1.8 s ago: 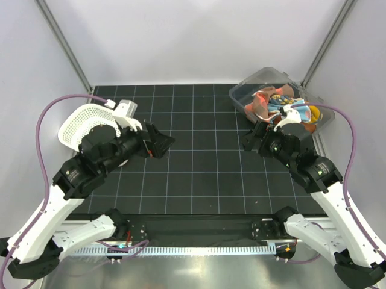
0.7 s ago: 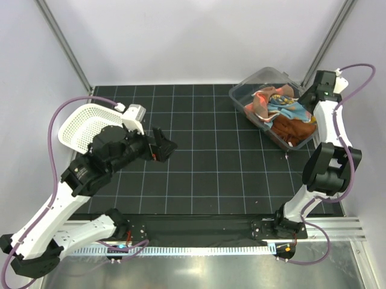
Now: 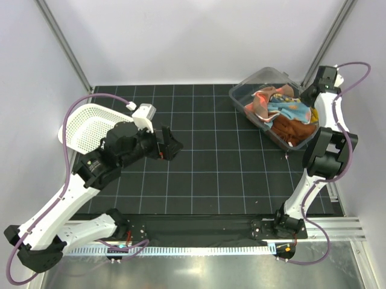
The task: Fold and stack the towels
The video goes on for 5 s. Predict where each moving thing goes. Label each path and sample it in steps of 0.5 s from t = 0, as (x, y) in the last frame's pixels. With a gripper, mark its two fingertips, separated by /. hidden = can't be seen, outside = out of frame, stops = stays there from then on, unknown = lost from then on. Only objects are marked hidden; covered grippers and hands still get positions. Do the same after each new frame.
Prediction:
blue polka-dot towel: (289, 110) (288, 86) (264, 125) (258, 136) (255, 140) (254, 146) (254, 148) (254, 148) (248, 148) (237, 148) (229, 163)
robot's left gripper: (162, 140)/(182, 144) (155, 129)/(177, 132) (165, 140)/(185, 144) (196, 176)/(213, 176) (204, 169)/(221, 167) (209, 182)/(225, 180) (218, 180)/(231, 178) (222, 178)/(231, 177) (218, 167)/(218, 167) (193, 115)/(193, 115) (191, 139)/(192, 139)
robot's right gripper: (303, 102)/(303, 102) (311, 48)/(311, 48) (253, 130)/(253, 130) (254, 163)/(254, 163) (248, 142)/(248, 143) (259, 181)/(259, 181) (260, 182)/(260, 182) (260, 182)/(260, 182) (261, 177)/(261, 178) (268, 115)/(268, 115) (271, 131)/(271, 131)

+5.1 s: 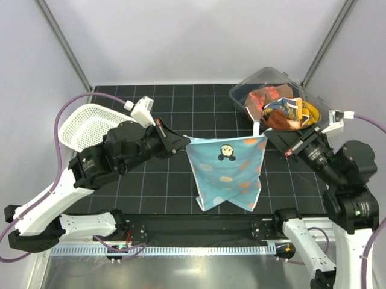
blue polka-dot towel: (227, 171) (213, 149) (162, 161) (172, 166) (190, 175) (189, 175) (189, 175) (188, 175) (189, 175) (193, 176) (202, 162)
robot's left gripper: (188, 138)/(189, 138) (172, 113)/(172, 113) (163, 121)/(163, 121) (205, 139)/(206, 139) (177, 180)/(177, 180) (175, 181)/(175, 181) (174, 183)/(174, 183) (174, 183)/(174, 183) (187, 169)/(187, 169) (176, 136)/(176, 136) (168, 117)/(168, 117)
robot's right gripper: (267, 130)/(267, 130) (247, 102)/(247, 103) (226, 124)/(227, 124) (232, 139)/(239, 141) (230, 165)/(239, 168) (213, 202)/(223, 202) (204, 203)/(212, 205) (209, 200)/(210, 200) (206, 192)/(207, 192) (217, 157)/(217, 157) (236, 118)/(236, 118)

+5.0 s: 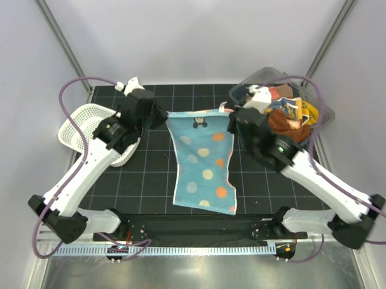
blue polka-dot towel: (203, 161) (197, 148) (198, 155) (198, 162) (198, 168) (198, 171) (198, 173) (198, 175) stops
robot's left gripper: (166, 112)/(166, 112) (167, 99)/(167, 99) (169, 117)/(170, 117) (172, 155)/(172, 155) (170, 174)/(170, 174) (171, 185)/(171, 185) (175, 171)/(176, 171) (173, 194)/(173, 194) (172, 197)/(172, 197) (160, 198)/(172, 194) (169, 165)/(179, 161)
robot's right gripper: (232, 114)/(233, 114) (214, 95)/(214, 95) (217, 117)/(218, 117) (226, 159)/(227, 159) (225, 176)/(225, 176) (226, 184)/(226, 184) (224, 163)/(225, 163) (230, 191)/(230, 191) (228, 193)/(229, 193) (229, 195)/(237, 196) (218, 164)/(227, 165)

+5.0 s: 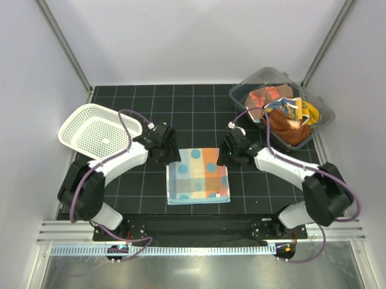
robot's left gripper: (169, 163)/(179, 160) (173, 158)/(182, 155) (169, 158)/(179, 155) (166, 146)/(179, 145) (169, 150)/(179, 151) (165, 144)/(175, 145) (170, 150)/(173, 151) (174, 139)/(174, 139) (169, 140)/(177, 141) (169, 143)/(178, 144) (169, 145)/(176, 146)
robot's right gripper: (218, 163)/(227, 164) (217, 143)/(222, 144) (220, 152)/(226, 153) (216, 150)/(225, 148) (217, 149)/(222, 147) (221, 149)/(222, 149) (224, 147)/(225, 147) (225, 135)/(225, 135) (223, 140)/(228, 138) (223, 146)/(229, 145) (223, 151)/(228, 150)

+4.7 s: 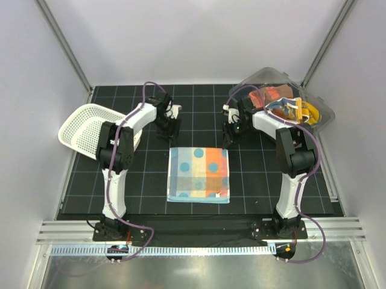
blue polka-dot towel: (198, 175) (198, 175) (198, 174) (198, 165) (198, 157) stops
robot's left gripper: (169, 143)/(177, 144) (169, 148)/(176, 150) (172, 150)/(172, 150) (172, 136)/(172, 136) (162, 131)/(173, 132) (168, 160)/(179, 159) (173, 168)/(180, 166) (171, 174)/(178, 173) (173, 175)/(175, 174) (166, 176)/(176, 173) (168, 178)/(175, 176)
robot's right gripper: (223, 148)/(228, 147) (224, 151)/(228, 151) (226, 150)/(226, 150) (226, 135)/(226, 135) (226, 133)/(232, 132) (230, 162)/(235, 163) (226, 170)/(230, 171) (224, 173)/(228, 174) stops

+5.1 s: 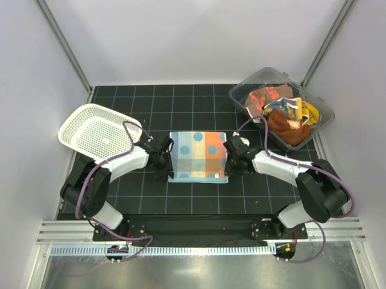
robot's left gripper: (167, 178)/(173, 177) (169, 178)/(171, 178) (170, 176)/(171, 176) (169, 179)/(170, 179) (165, 180)/(173, 178) (175, 127)/(186, 128) (175, 131)/(183, 133) (177, 133)/(181, 134) (179, 133)/(179, 133) (179, 133)/(179, 133) (174, 131)/(175, 132)
robot's right gripper: (226, 174)/(227, 174) (227, 174)/(227, 174) (226, 173)/(226, 173) (228, 185)/(228, 185) (227, 183)/(232, 185) (226, 146)/(239, 147) (230, 140)/(237, 138) (230, 143)/(236, 141) (229, 141)/(233, 140) (232, 140)/(232, 140) (230, 142)/(230, 142)

